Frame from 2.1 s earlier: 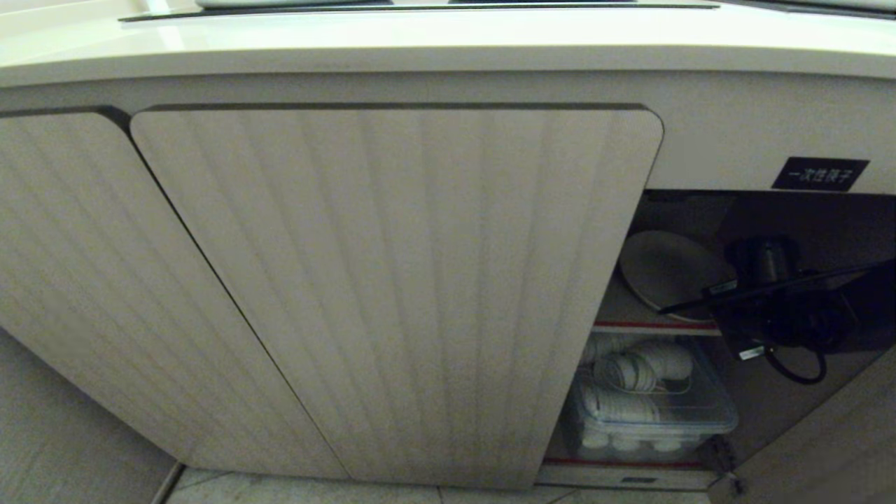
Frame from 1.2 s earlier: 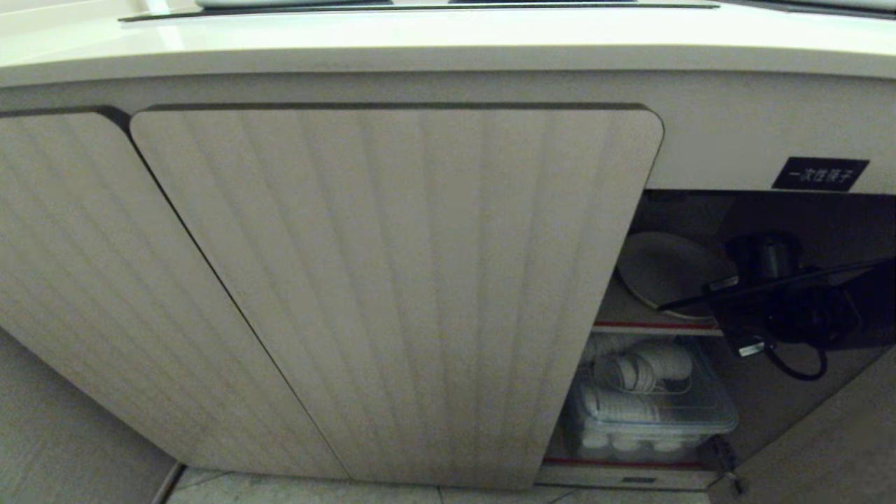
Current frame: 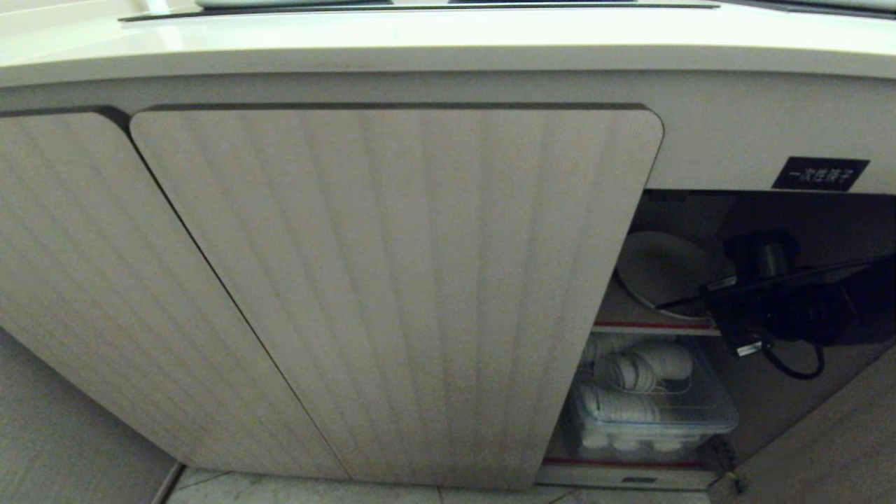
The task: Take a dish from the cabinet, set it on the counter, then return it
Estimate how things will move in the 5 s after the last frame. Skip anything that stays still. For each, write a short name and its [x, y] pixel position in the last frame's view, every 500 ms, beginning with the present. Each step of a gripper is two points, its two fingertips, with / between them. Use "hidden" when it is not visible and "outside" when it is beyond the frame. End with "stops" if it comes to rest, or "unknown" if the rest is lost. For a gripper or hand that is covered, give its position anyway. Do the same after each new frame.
robot's right gripper: [711, 317]/[713, 320] [712, 316]/[714, 319] [715, 318]/[717, 321] [716, 316]/[718, 319] [715, 314]/[716, 317] [713, 317]/[714, 320] [711, 314]/[712, 317] [710, 313]/[711, 316] [706, 308]/[715, 323] [701, 295]/[724, 333] [699, 297]/[730, 342]

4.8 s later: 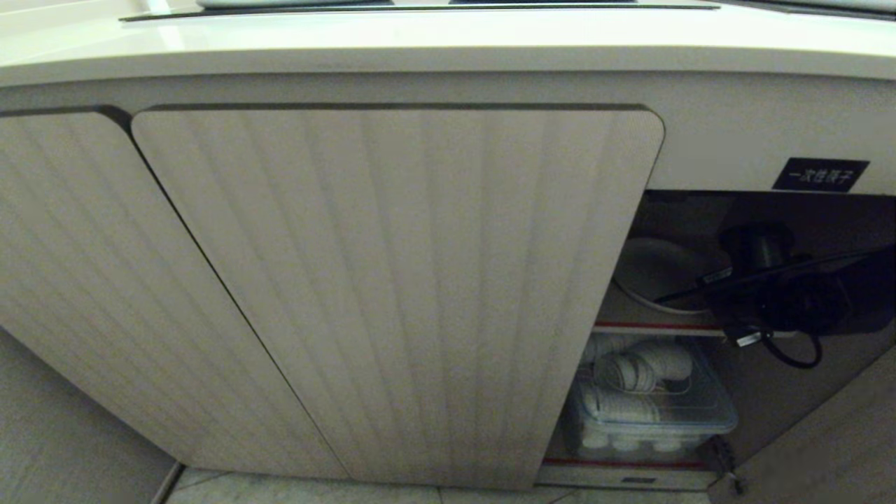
robot's right gripper: [700, 294]/[727, 337] [698, 297]/[733, 346] [697, 297]/[738, 348] [705, 314]/[758, 365] [706, 326]/[774, 369] [723, 355]/[803, 391] [741, 355]/[829, 383] [776, 352]/[826, 363] [817, 376]/[821, 376] [848, 399]/[851, 400] [875, 430]/[879, 430]

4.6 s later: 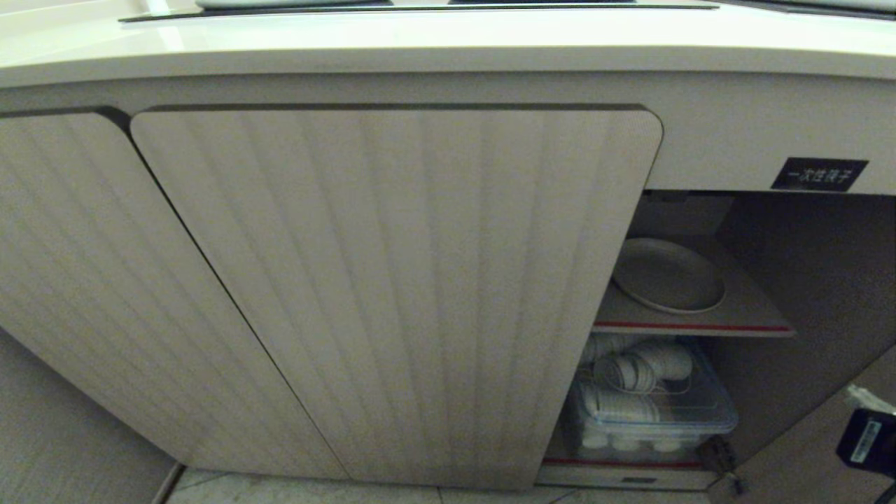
round white plate: [668, 274] [668, 274] [668, 274] [668, 274] [668, 274] [668, 274] [668, 274] [668, 274] [668, 274] [650, 253] [629, 225]
beige ribbed cabinet door: [844, 452] [844, 452] [844, 452] [844, 452] [844, 452] [844, 452] [844, 452] [844, 452] [844, 452] [835, 425] [825, 377]
robot's right gripper: [854, 402]/[858, 403] [877, 442]/[881, 442] outside outside outside stops

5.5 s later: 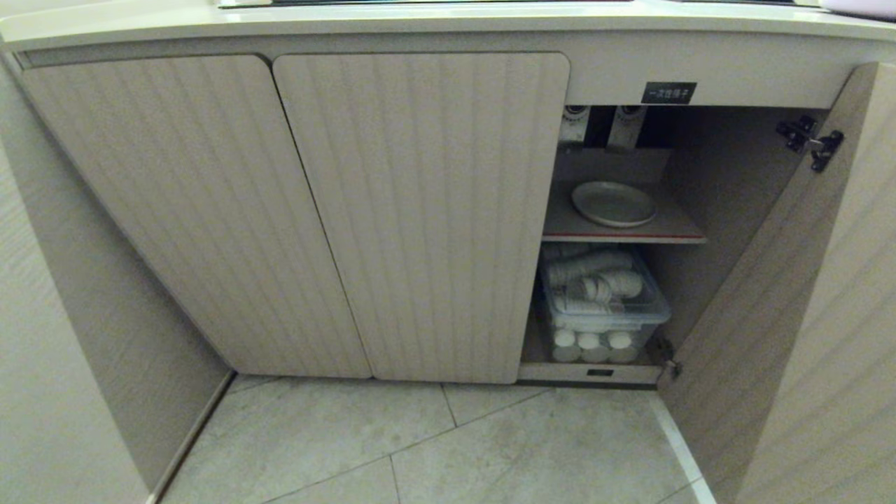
round white plate: [613, 203] [606, 193] [605, 192] [605, 192] [605, 192] [593, 192] [575, 192] [549, 192] [533, 192] stops
beige ribbed cabinet door: [815, 333] [806, 313] [805, 311] [805, 311] [805, 311] [796, 302] [782, 293] [761, 282] [747, 276] stops

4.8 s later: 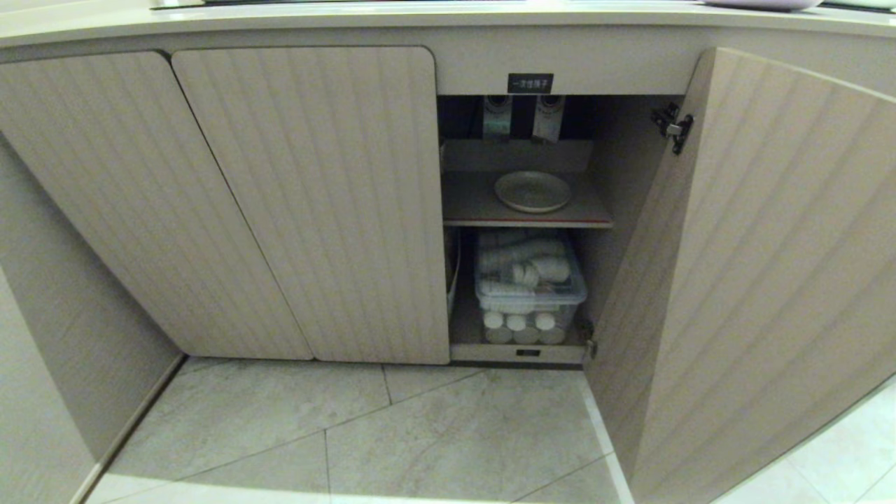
robot's right gripper: outside outside outside outside outside outside outside outside outside outside [895, 243]/outside

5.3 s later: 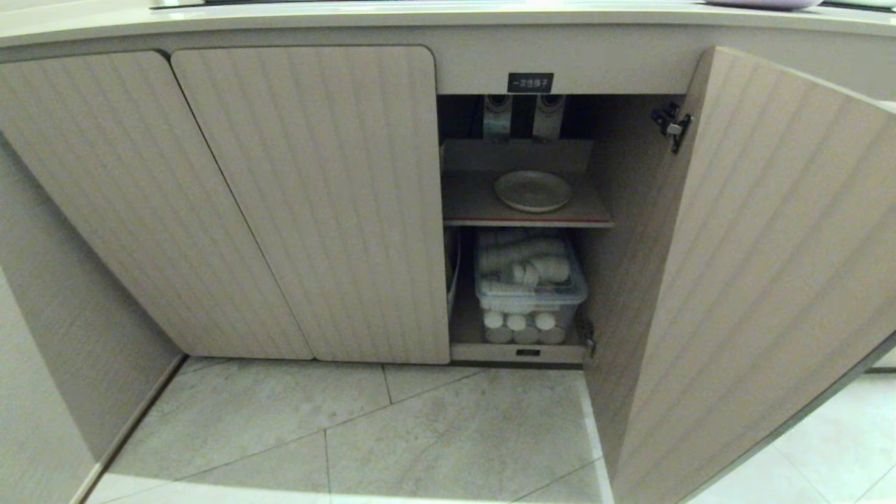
beige ribbed cabinet door: [741, 276] [736, 276] [731, 274] [724, 272] [711, 267] [697, 263] [673, 259] [632, 252] [599, 241] [581, 228] [563, 214]
robot's right gripper: [891, 244]/[894, 244] [866, 244]/[869, 245] [851, 238]/[853, 238] [822, 225]/[824, 226] [775, 217]/[778, 218] [742, 209]/[744, 210] [709, 193]/[711, 194] [672, 176]/[674, 176] [633, 164]/[634, 165] [596, 162]/[598, 162] [576, 169]/[578, 169]

